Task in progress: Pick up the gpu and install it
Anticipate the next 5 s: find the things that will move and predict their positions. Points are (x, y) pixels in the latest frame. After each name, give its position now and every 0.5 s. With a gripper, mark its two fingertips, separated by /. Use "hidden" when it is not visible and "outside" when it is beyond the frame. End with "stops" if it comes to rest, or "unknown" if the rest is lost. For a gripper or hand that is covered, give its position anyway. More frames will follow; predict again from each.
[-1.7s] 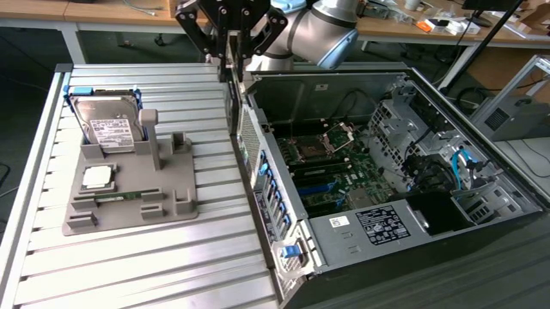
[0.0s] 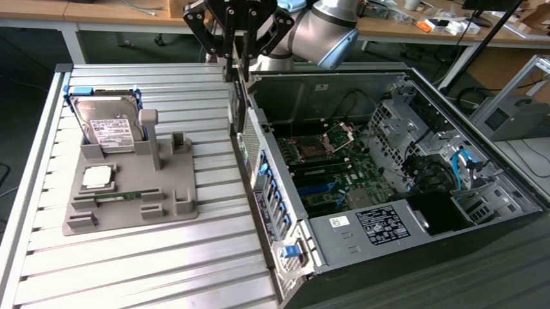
graphics card: (238, 88) (239, 88) (241, 88) (242, 88) (243, 88) (245, 88) (247, 88) (248, 88) (250, 88) stops
gripper: (242, 77)/(230, 77) (243, 77)/(231, 77) (245, 77)/(233, 77) (246, 77)/(235, 77) (248, 77)/(236, 77) (249, 77)/(238, 77) (251, 77)/(239, 77) (252, 77)/(241, 77) (254, 77)/(242, 77) stops

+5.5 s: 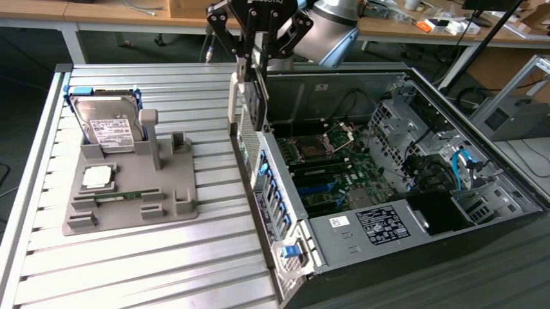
graphics card: (256, 88) (258, 88) (261, 88) (263, 88) (266, 88) (270, 88) (274, 88) (277, 88) (280, 88) (282, 88) (285, 88)
gripper: (259, 77)/(248, 77) (262, 77)/(251, 77) (264, 77)/(253, 77) (267, 77)/(256, 77) (270, 77)/(259, 77) (273, 77)/(262, 77) (277, 77)/(266, 77) (279, 77)/(269, 77) (283, 78)/(272, 77) (285, 78)/(274, 78) (287, 78)/(277, 78)

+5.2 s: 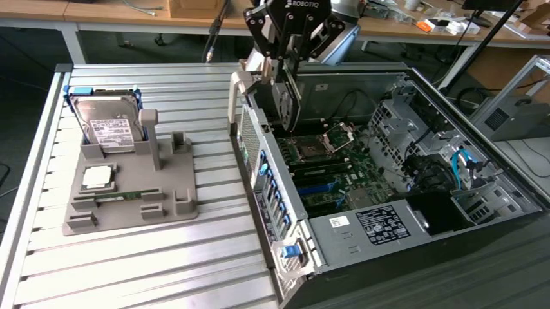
graphics card: (286, 88) (289, 88) (292, 88) (295, 88) (298, 88) (300, 88) (303, 88) (305, 88) (308, 88) stops
gripper: (288, 78)/(278, 78) (291, 78)/(280, 78) (293, 78)/(283, 78) (296, 78)/(285, 78) (298, 78)/(288, 78) (301, 78)/(291, 78) (303, 78)/(293, 78) (305, 79)/(295, 78) (308, 79)/(298, 79) stops

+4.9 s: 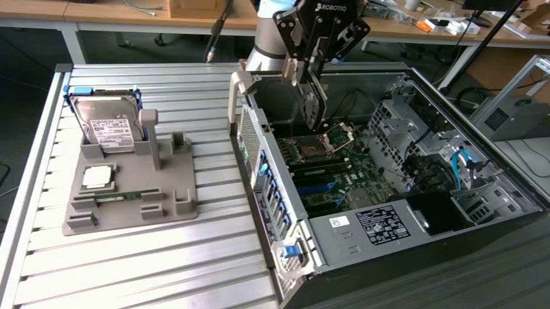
graphics card: (311, 88) (313, 88) (315, 89) (316, 89) (319, 90) (322, 90) (324, 91) (326, 92) (328, 93) (330, 94) (333, 95)
gripper: (312, 79)/(301, 79) (313, 79)/(303, 79) (315, 79)/(304, 79) (316, 79)/(306, 79) (319, 80)/(309, 80) (323, 81)/(313, 81) (325, 82)/(315, 82) (328, 83)/(318, 83) (330, 83)/(321, 83) stops

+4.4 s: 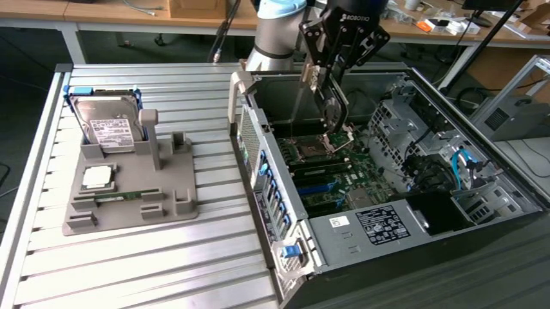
graphics card: (330, 94) (332, 95) (334, 96) (335, 96) (336, 97) (337, 98) (338, 99) (340, 100) (341, 101) stops
gripper: (332, 84)/(322, 84) (334, 84)/(324, 84) (335, 85)/(326, 85) (336, 86)/(327, 86) (337, 86)/(328, 86) (339, 87)/(330, 87) (340, 88)/(331, 88) (341, 89)/(332, 89) (342, 89)/(333, 89) (344, 91)/(335, 91) (345, 93)/(336, 93)

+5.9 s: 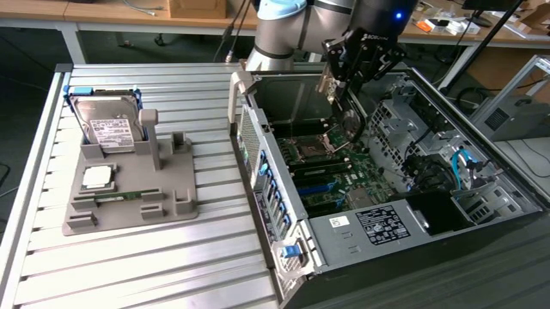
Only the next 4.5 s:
graphics card: (346, 106) (350, 107) (354, 109) (357, 110) (359, 111) (362, 112) (364, 113) (365, 115) stops
gripper: (350, 96)/(341, 96) (353, 97)/(345, 97) (357, 98)/(348, 98) (359, 99)/(351, 99) (362, 100)/(354, 100) (366, 101)/(358, 101) (369, 102)/(361, 102) (369, 104)/(361, 105) (369, 107)/(361, 107) (370, 109)/(362, 109)

